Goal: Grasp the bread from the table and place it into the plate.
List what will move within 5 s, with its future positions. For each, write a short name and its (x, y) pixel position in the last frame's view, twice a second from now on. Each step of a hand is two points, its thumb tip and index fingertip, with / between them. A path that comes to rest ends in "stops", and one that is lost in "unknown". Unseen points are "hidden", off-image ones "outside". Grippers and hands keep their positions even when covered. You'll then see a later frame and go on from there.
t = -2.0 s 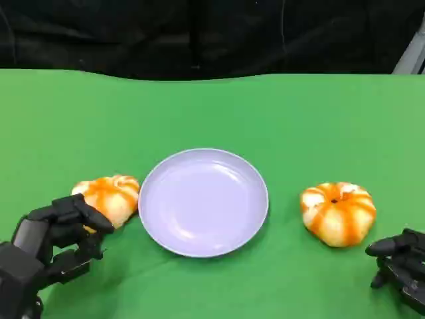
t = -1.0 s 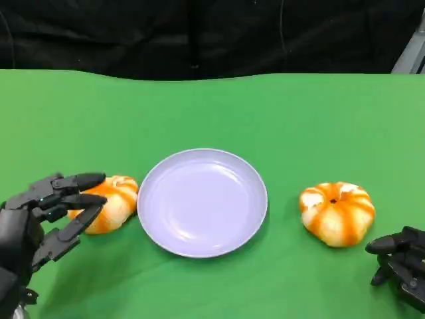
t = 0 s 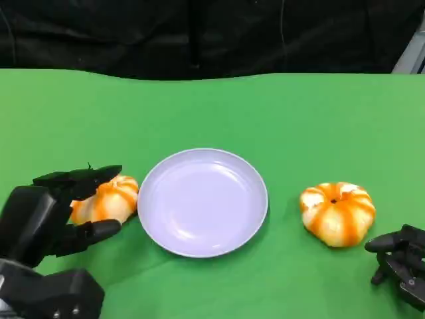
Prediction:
orange-striped bread roll: (104, 204) (104, 204) (104, 204) (105, 203) (106, 202) (105, 200) (104, 197) (97, 190) (104, 172) (123, 164) (148, 172)
left robot hand: (120, 225)/(122, 167) (118, 233)/(122, 172) (118, 236)/(122, 176) (119, 232)/(123, 178) (119, 228)/(123, 179) (116, 223)/(123, 181) (112, 217)/(123, 183) (109, 213)/(112, 183) (116, 198)/(115, 167) (132, 194)/(134, 164) (153, 204)/(162, 174)

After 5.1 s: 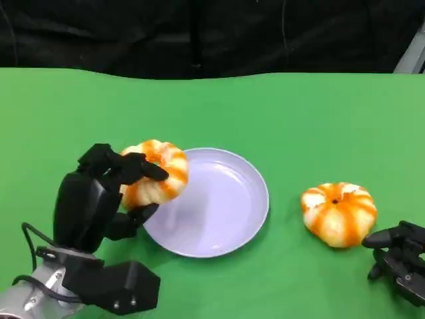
orange-striped bread roll: (153, 173) (174, 180) (195, 187) (196, 195) (197, 203) (200, 200) stops
left robot hand: (157, 206)/(167, 176) (177, 211)/(190, 181) (195, 219)/(211, 187) (194, 222)/(214, 192) (193, 225)/(216, 196) (206, 216)/(217, 170) (214, 213)/(220, 160) (207, 200)/(211, 140) (200, 192)/(203, 131) (191, 187)/(194, 125) (169, 204)/(172, 146)
right robot hand: (376, 252)/(363, 243) (374, 252)/(361, 242) (372, 252)/(359, 242) (371, 252)/(358, 243) (369, 253)/(357, 244) stops

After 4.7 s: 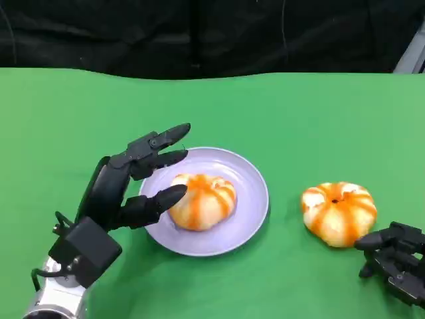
left robot hand: (187, 188)/(190, 126) (158, 214)/(161, 159) (135, 225)/(140, 175) (123, 229)/(127, 183) (116, 237)/(124, 205) (110, 246)/(122, 228) (106, 255)/(121, 246) (106, 267)/(121, 259) (106, 276)/(121, 270) (103, 274)/(118, 268) (101, 274)/(116, 268)
right robot hand: (367, 254)/(355, 245) (369, 257)/(357, 249) (368, 258)/(355, 249) (369, 257)/(356, 249) (370, 260)/(357, 251) (371, 263)/(358, 254) (373, 267)/(360, 258) (376, 274)/(363, 264) (378, 279)/(364, 269) (375, 278)/(361, 268) (373, 277)/(359, 267)

